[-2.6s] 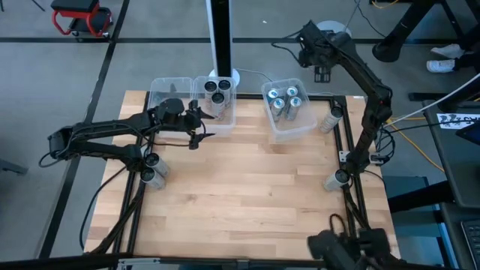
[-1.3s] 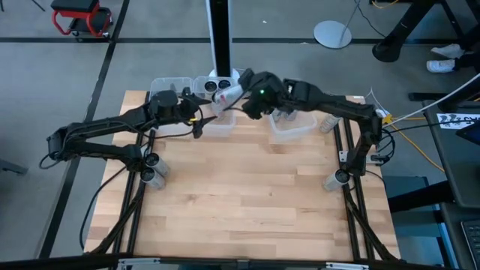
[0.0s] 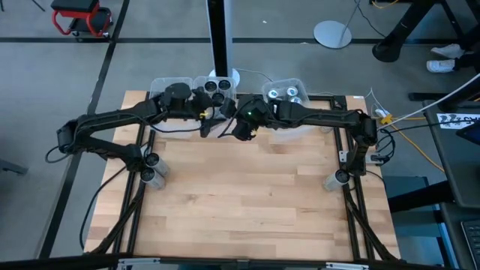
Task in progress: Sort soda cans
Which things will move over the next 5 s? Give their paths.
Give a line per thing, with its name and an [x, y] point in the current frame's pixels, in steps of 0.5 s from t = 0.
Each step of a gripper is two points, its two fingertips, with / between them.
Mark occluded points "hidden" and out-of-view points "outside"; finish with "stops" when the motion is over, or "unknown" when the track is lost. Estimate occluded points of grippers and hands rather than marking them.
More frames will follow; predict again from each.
silver can with black top: [222, 111] [222, 111] [223, 111] [223, 111] [223, 111] [223, 109] [223, 101] [222, 103] [226, 107] stops
robot's left gripper: [223, 105]/[226, 119] [224, 104]/[227, 119] [222, 101]/[227, 119] [225, 103]/[230, 120] [226, 107]/[229, 118] [224, 104]/[227, 116] [227, 95]/[230, 107] [226, 96]/[230, 107] [231, 100]/[234, 111] [233, 103]/[234, 115] [233, 106]/[234, 117]
robot's right gripper: [230, 115]/[220, 110] [231, 112]/[222, 107] [230, 113]/[221, 109] [228, 117]/[218, 114] [228, 118]/[217, 114] [236, 106]/[226, 98] [243, 105]/[233, 95] [241, 105]/[232, 94] [241, 111]/[231, 100] [243, 112]/[231, 105] [234, 108]/[223, 108]

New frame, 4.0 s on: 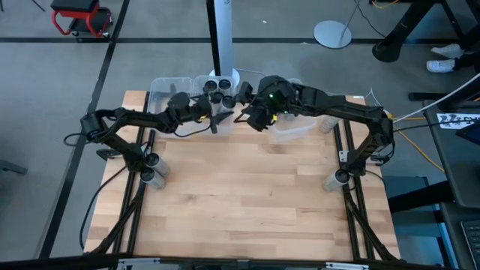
silver can with black top: [226, 107] [226, 109] [227, 110] [227, 110] [227, 110] [228, 108] [227, 112] [225, 117] [221, 119] [217, 123] [217, 124]
robot's left gripper: [231, 100]/[234, 111] [233, 103]/[234, 115] [233, 106]/[234, 117] [234, 105]/[234, 117] [234, 105]/[234, 118] [224, 101]/[226, 114] [211, 105]/[214, 118] stops
robot's right gripper: [241, 111]/[231, 100] [243, 112]/[231, 105] [234, 108]/[223, 108] [231, 105]/[219, 109] [230, 104]/[220, 108] [233, 101]/[222, 104] [229, 108]/[219, 113] [228, 112]/[218, 117] [227, 115]/[216, 119] [229, 114]/[215, 118] [230, 112]/[217, 115]

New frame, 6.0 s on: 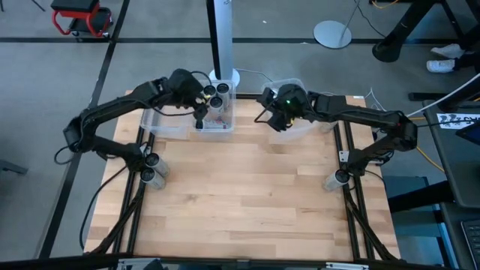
silver can with black top: [215, 124] [215, 124] [215, 124] [215, 124] [215, 124] [215, 124] [217, 122] [221, 117] stops
robot's left gripper: [201, 96]/[209, 107] [199, 112]/[208, 120] [201, 121]/[210, 128] [200, 123]/[209, 130] [201, 124]/[210, 131] [202, 124]/[211, 131] [205, 122]/[214, 129] [215, 117]/[222, 125] [225, 113]/[231, 122] [216, 96]/[222, 107] [201, 99]/[206, 111]
robot's right gripper: [267, 109]/[257, 101] [261, 123]/[252, 116] [252, 132]/[243, 126] [246, 128]/[238, 122] [240, 124]/[234, 117] [238, 122]/[233, 115] [235, 123]/[229, 116] [234, 124]/[228, 117] [234, 124]/[228, 117] [235, 122]/[229, 116] [257, 124]/[251, 116]

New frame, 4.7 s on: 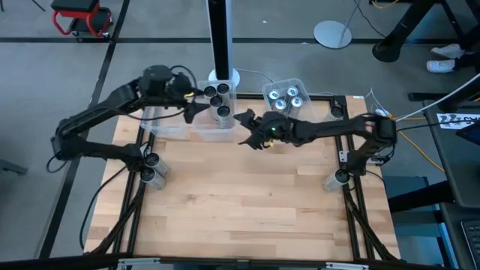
silver can with black top: [336, 180] [336, 180] [336, 180] [336, 180] [336, 180] [336, 180] [329, 178] [296, 170] [263, 162] [249, 159] [248, 158]
robot's left gripper: [206, 94]/[211, 106] [206, 102]/[210, 115] [219, 117]/[219, 131] [218, 129]/[218, 143] stops
robot's right gripper: [239, 124]/[233, 117] [270, 124]/[265, 113] [292, 145]/[286, 130] [317, 174]/[313, 158] [336, 184]/[333, 167] [342, 186]/[339, 170] [344, 186]/[340, 172] [328, 180]/[324, 168] [288, 157]/[282, 147] [254, 160]/[243, 158] [260, 153]/[248, 151]

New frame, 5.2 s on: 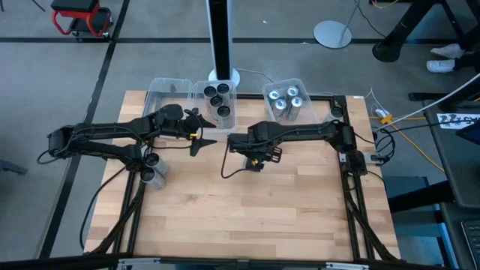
robot's left gripper: [217, 128]/[217, 142] [217, 128]/[217, 142] [217, 127]/[218, 141] [218, 126]/[219, 140] [225, 123]/[225, 141] [236, 143]/[233, 163] [243, 132]/[247, 150] [250, 141]/[252, 160] [251, 145]/[253, 163] [248, 147]/[249, 159] [233, 108]/[237, 122]
robot's right gripper: [260, 156]/[248, 153] [261, 156]/[242, 151] [270, 147]/[252, 140] [289, 134]/[276, 123] [280, 129]/[273, 120] [271, 130]/[266, 121] [269, 133]/[264, 122] [278, 123]/[274, 112] [278, 124]/[273, 114] [277, 125]/[273, 114] [275, 127]/[271, 117]

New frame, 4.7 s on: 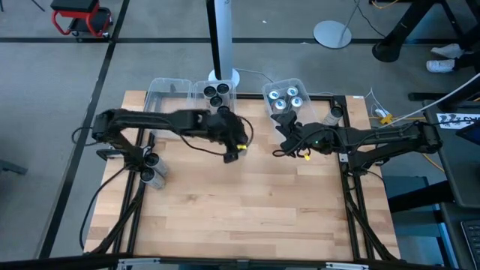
silver can with black top: [241, 145] hidden hidden hidden hidden hidden [181, 94] stops
robot's left gripper: [244, 135]/[246, 148] [211, 82]/[219, 94] [177, 65]/[189, 72] [178, 76]/[189, 81] [178, 84]/[188, 88] [177, 88]/[190, 91] [176, 78]/[188, 85] [179, 118]/[189, 128] [168, 138]/[179, 147] [163, 147]/[173, 158] [158, 151]/[166, 163]

